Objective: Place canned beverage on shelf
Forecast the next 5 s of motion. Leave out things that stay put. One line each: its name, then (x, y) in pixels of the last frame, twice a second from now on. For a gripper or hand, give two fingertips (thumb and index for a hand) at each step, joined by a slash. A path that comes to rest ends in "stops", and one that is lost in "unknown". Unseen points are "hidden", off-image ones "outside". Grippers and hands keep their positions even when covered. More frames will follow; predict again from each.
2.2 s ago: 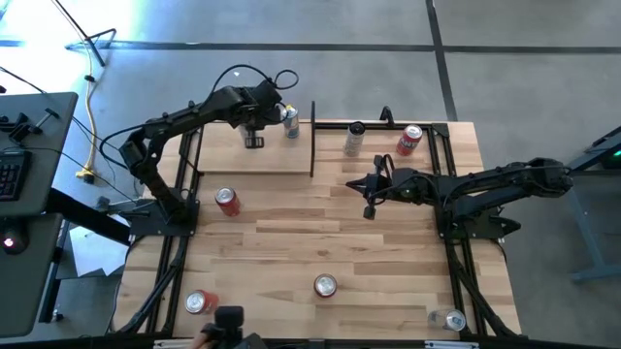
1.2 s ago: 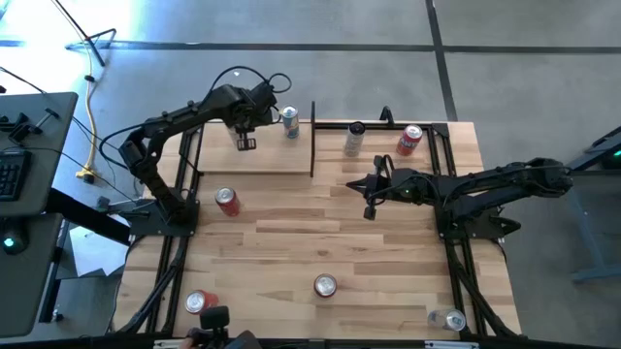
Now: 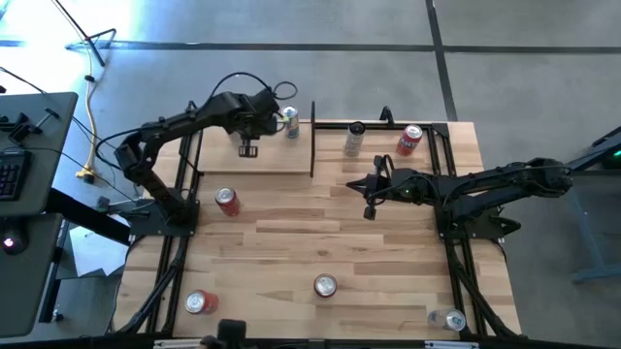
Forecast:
hand on the left: outside (221, 346)/(216, 338) (219, 346)/(214, 338) (216, 345)/(211, 337) (213, 345)/(209, 336) (213, 346)/(209, 337) (220, 346)/(215, 339) (213, 344)/(208, 334) (203, 339)/(201, 328) (198, 340)/(195, 330) (197, 346)/(192, 337)
robot's left gripper: (255, 131)/(255, 131) (257, 144)/(257, 144) (249, 139)/(249, 139) (249, 141)/(249, 141) (250, 143)/(250, 143) (250, 145)/(250, 145) (254, 149)/(254, 149) (249, 144)/(249, 144) (245, 140)/(245, 140) (242, 134)/(242, 134) (239, 144)/(239, 144)

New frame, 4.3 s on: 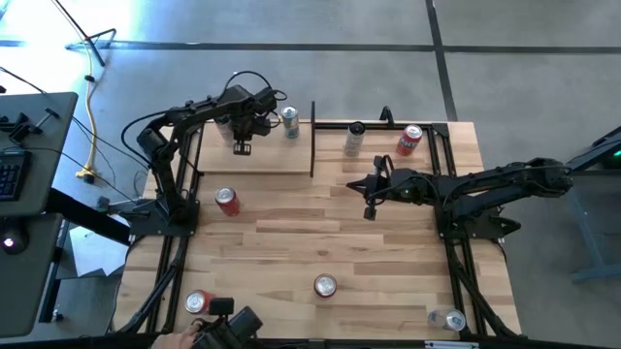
hand on the left: (198, 336)/(197, 325) (198, 346)/(193, 338) (195, 345)/(191, 335) (186, 338)/(183, 328) (182, 333)/(180, 322) (184, 346)/(180, 338) (184, 345)/(180, 337) outside outside outside outside
robot's left gripper: (242, 137)/(242, 137) (242, 140)/(242, 140) (238, 142)/(238, 142) (233, 135)/(233, 135) (231, 127)/(231, 127) (235, 135)/(235, 135) (232, 141)/(232, 141) (233, 133)/(233, 133) (232, 128)/(232, 128) (221, 143)/(221, 143) (209, 142)/(209, 142)

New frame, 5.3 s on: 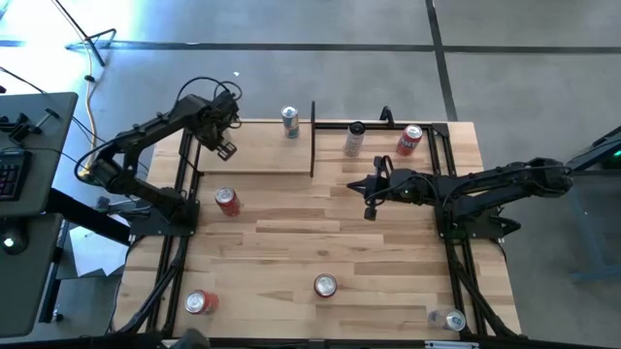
robot's left gripper: (212, 145)/(212, 145) (220, 140)/(220, 140) (223, 134)/(223, 134) (217, 129)/(217, 129) (233, 136)/(233, 136) (247, 158)/(247, 158) (226, 187)/(229, 192) (215, 183)/(226, 199) (219, 188)/(228, 204) (222, 189)/(231, 205) (230, 189)/(237, 200)

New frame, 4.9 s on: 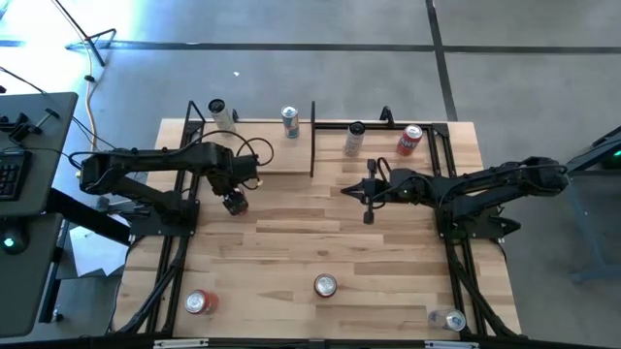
red soda can: (237, 202) (244, 198) (245, 197) (245, 197) (245, 197) (244, 198) (244, 198) (247, 197) (249, 195) (251, 192) (253, 182)
robot's left gripper: (227, 190)/(235, 201) (235, 180)/(240, 186) (237, 183)/(242, 189) (235, 182)/(244, 197) (235, 179)/(244, 194) (233, 181)/(242, 196) (233, 185)/(241, 199) (238, 183)/(247, 197) (243, 180)/(251, 194) (244, 181)/(250, 192) (246, 170)/(253, 181)

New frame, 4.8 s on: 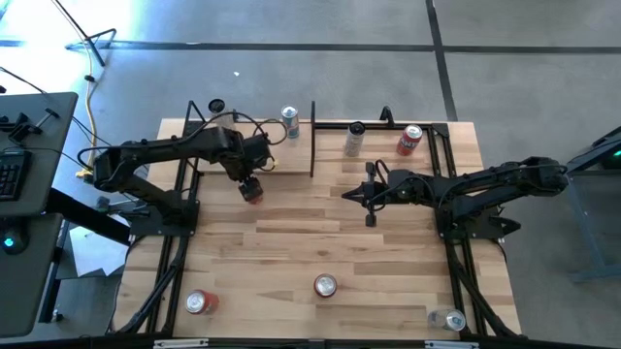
red soda can: (252, 190) (254, 170) (263, 150) (268, 138) (268, 138) (267, 138) (267, 137) (267, 137) (267, 137) (267, 135) (266, 128)
robot's left gripper: (246, 176)/(252, 187) (245, 156)/(253, 167) (254, 132)/(263, 141) (260, 125)/(270, 133) (258, 123)/(270, 133) (257, 122)/(269, 132) (255, 111)/(265, 124) (252, 143)/(256, 151) (261, 160)/(261, 161) (268, 147)/(268, 147) (266, 135)/(266, 135)

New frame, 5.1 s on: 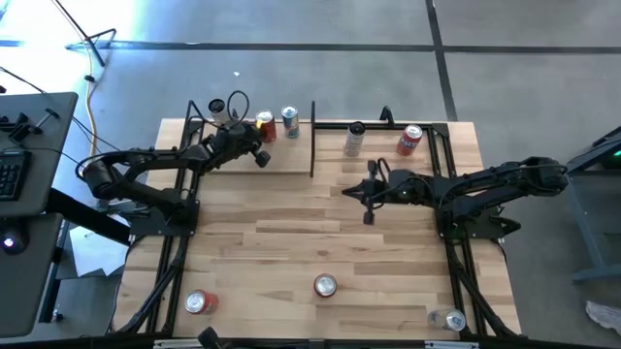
hand on the right: outside outside (319, 345)/(330, 334) (314, 328)/(326, 319) (308, 322)/(320, 313) (307, 319)/(319, 311) (305, 321)/(317, 314) (309, 321)/(319, 314) (312, 322)/(323, 316) stops
robot's right gripper: (342, 190)/(342, 190) (316, 148)/(317, 144) (294, 127)/(299, 114) (288, 115)/(296, 100) (284, 117)/(293, 103) (285, 118)/(293, 104) (285, 121)/(292, 109) (287, 119)/(293, 109) (290, 119)/(296, 109) (292, 121)/(300, 107) (290, 119)/(299, 104)

